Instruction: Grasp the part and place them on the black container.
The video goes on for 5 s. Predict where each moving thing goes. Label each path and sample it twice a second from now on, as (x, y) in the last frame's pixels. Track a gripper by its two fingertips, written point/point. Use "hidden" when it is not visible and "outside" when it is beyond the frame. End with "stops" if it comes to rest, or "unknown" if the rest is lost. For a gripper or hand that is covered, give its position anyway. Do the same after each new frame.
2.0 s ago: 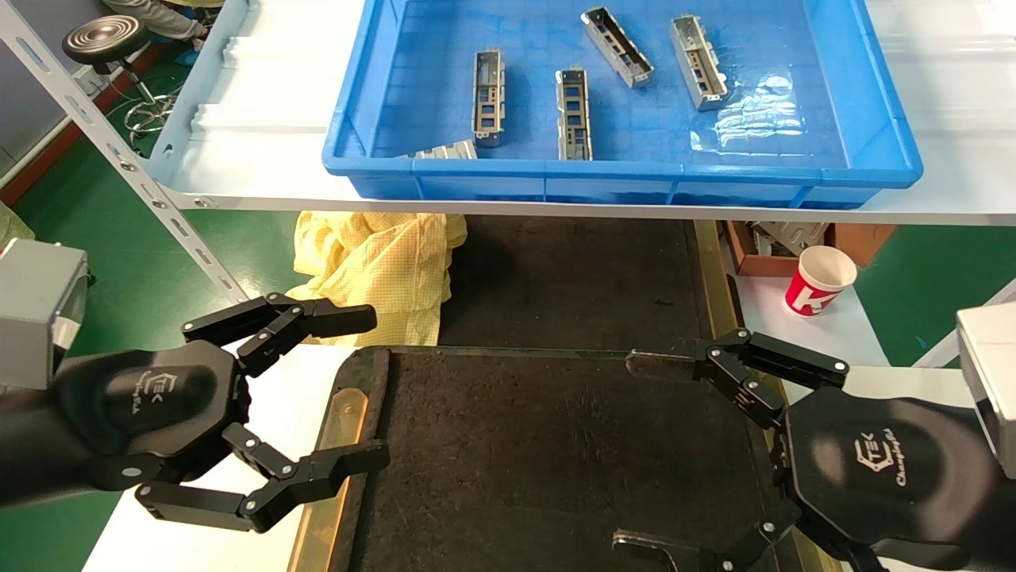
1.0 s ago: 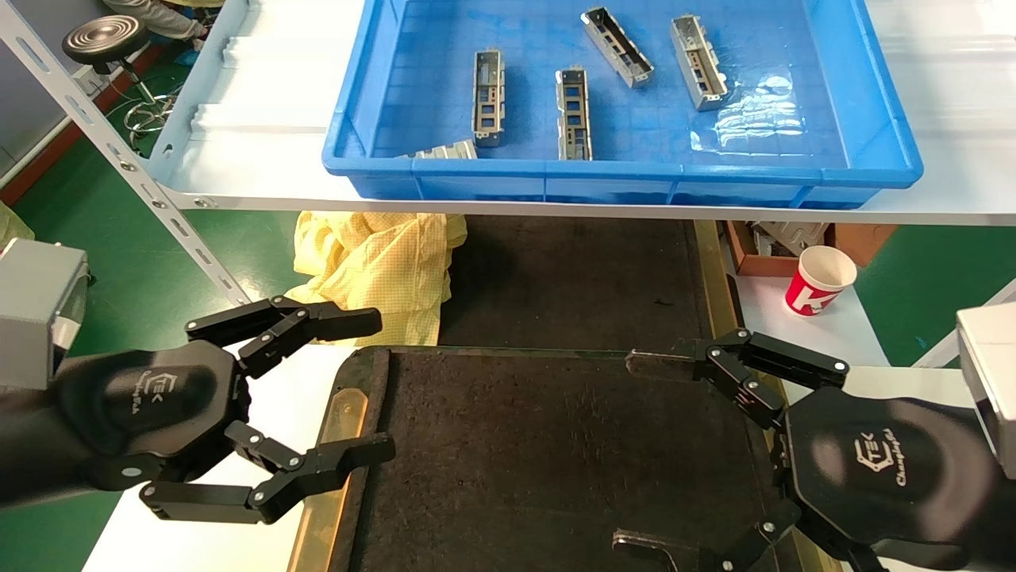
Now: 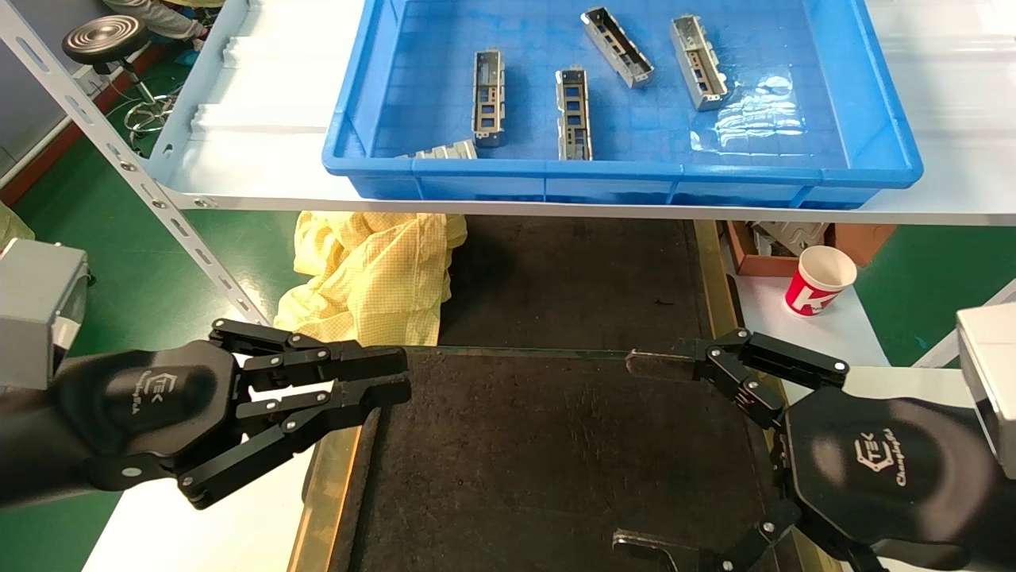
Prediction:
grey slotted metal part: (573, 116) (573, 116) (573, 116) (573, 116) (573, 116) (573, 116) (573, 116) (573, 116) (586, 105) (590, 76) (589, 73)
left gripper: (406, 359)/(410, 388) (406, 367)/(408, 380) (406, 367)/(408, 380) (397, 351)/(403, 404) (388, 334)/(398, 427) (380, 320)/(392, 448) stops
right gripper: (627, 362)/(614, 542) (627, 362)/(614, 542) (624, 357)/(611, 540) (613, 251)/(582, 384) (601, 145)/(552, 227) (594, 63)/(530, 103) (600, 73)/(535, 107) (593, 81)/(536, 110) (588, 79)/(551, 98) (580, 54)/(555, 70) (570, 49)/(550, 72)

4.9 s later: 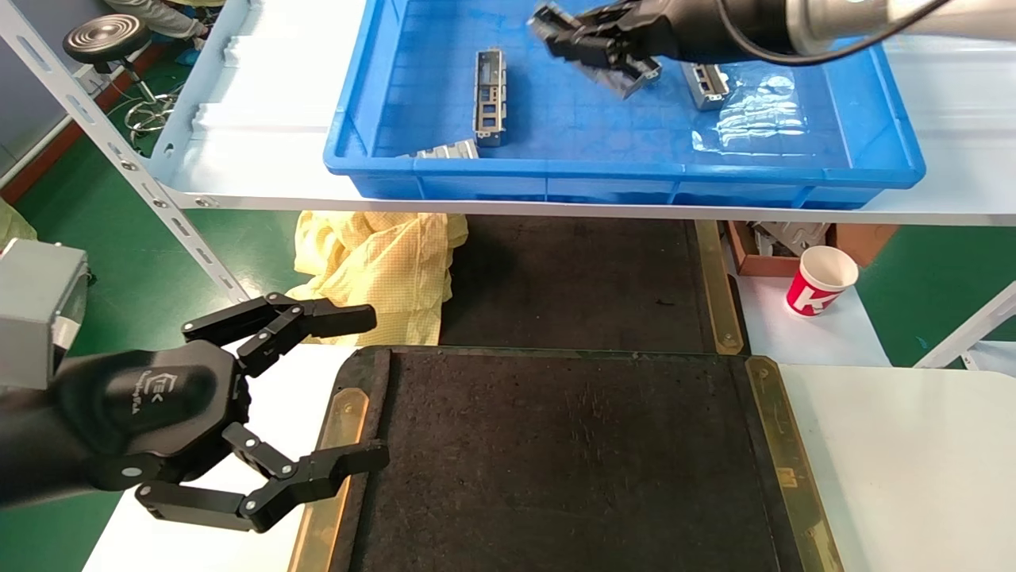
grey slotted metal part: (586, 49) (600, 168) (584, 268) (550, 353) (474, 377) (438, 404) (422, 427) (433, 399) stops
right gripper: (571, 25)/(548, 45) (565, 145)/(559, 181) (544, 243)/(541, 282) (509, 330)/(509, 369) (446, 359)/(442, 393) (419, 387)/(412, 419) (406, 410)/(398, 442) (411, 380)/(403, 411) (408, 386)/(400, 418) (407, 379)/(397, 425) (410, 371)/(395, 435)

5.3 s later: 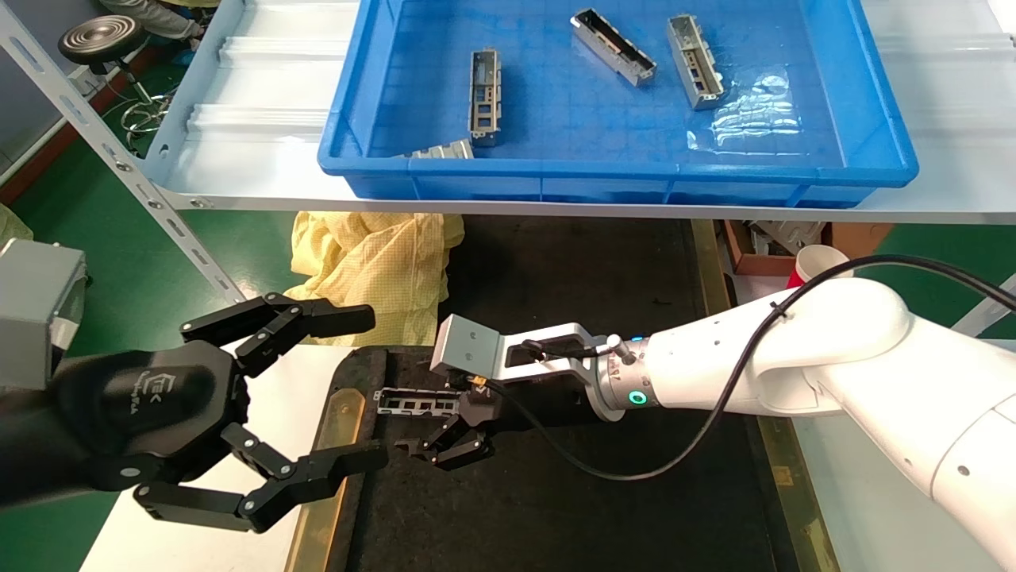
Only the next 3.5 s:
right gripper: (416, 364)/(395, 445) (434, 354)/(406, 444) (451, 345)/(417, 443) (480, 335)/(442, 445) (544, 331)/(514, 463) (574, 343)/(550, 492) (603, 355)/(586, 521) (627, 364)/(614, 543)

